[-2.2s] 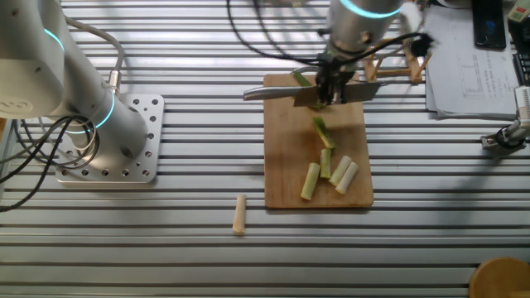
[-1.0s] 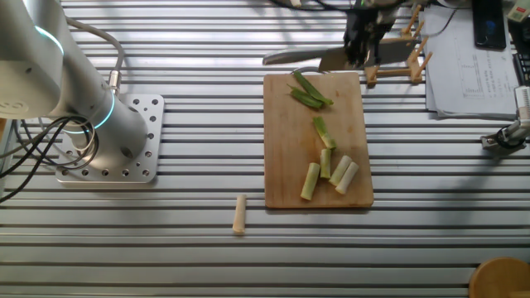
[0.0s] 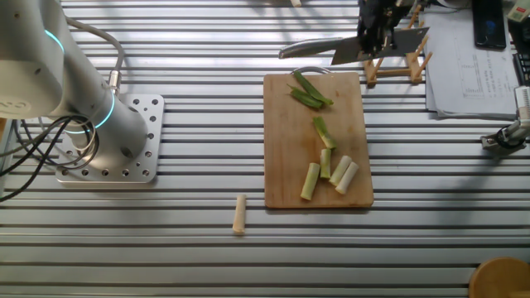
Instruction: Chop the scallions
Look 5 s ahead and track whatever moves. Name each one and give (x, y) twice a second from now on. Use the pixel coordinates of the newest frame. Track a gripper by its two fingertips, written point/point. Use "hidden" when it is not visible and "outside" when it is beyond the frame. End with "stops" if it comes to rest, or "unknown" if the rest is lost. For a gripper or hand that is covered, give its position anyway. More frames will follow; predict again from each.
steel cleaver knife: (363, 46) (368, 35) (373, 23) (388, 21) (390, 27) (390, 32) (391, 36) (390, 39) (389, 41) (390, 41) (394, 41)
gripper: (360, 57)/(360, 57) (359, 49)/(360, 49) (370, 33)/(370, 34) (386, 33)/(386, 33) (386, 39)/(386, 40) (388, 42)/(388, 42) (387, 47)/(387, 47) (386, 51)/(386, 51) (385, 52)/(385, 52) (386, 51)/(386, 52) (392, 52)/(392, 52)

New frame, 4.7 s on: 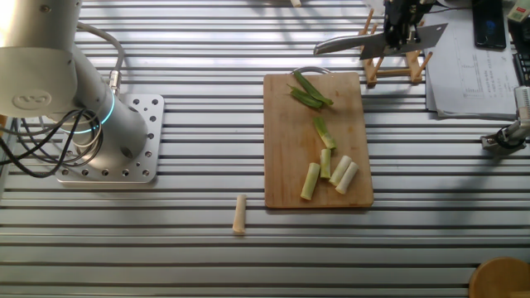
steel cleaver knife: (390, 41) (396, 41) (396, 46) (396, 46) (396, 49) (396, 52) (396, 53) (395, 54) stops
gripper: (385, 52)/(385, 52) (394, 51)/(394, 52) (391, 56)/(391, 56) (392, 56)/(392, 56) (392, 59)/(392, 59) (392, 61)/(392, 62) (391, 62)/(391, 63) (391, 63)/(391, 64) (390, 65)/(391, 65) (390, 64)/(391, 67) (391, 58)/(393, 64)

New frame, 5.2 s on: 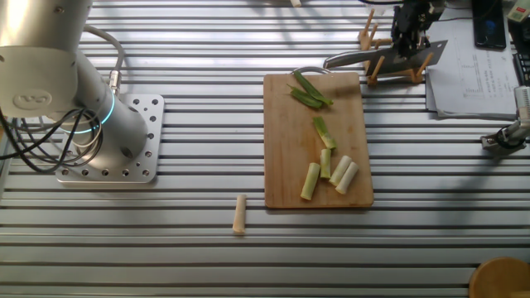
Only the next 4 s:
gripper: (393, 54)/(395, 60) (395, 38)/(397, 45) (393, 39)/(394, 43) (375, 48)/(375, 48) (355, 50)/(355, 50) (342, 52)/(342, 52) (328, 57)/(328, 57) (331, 62)/(331, 62) (327, 64)/(327, 64)

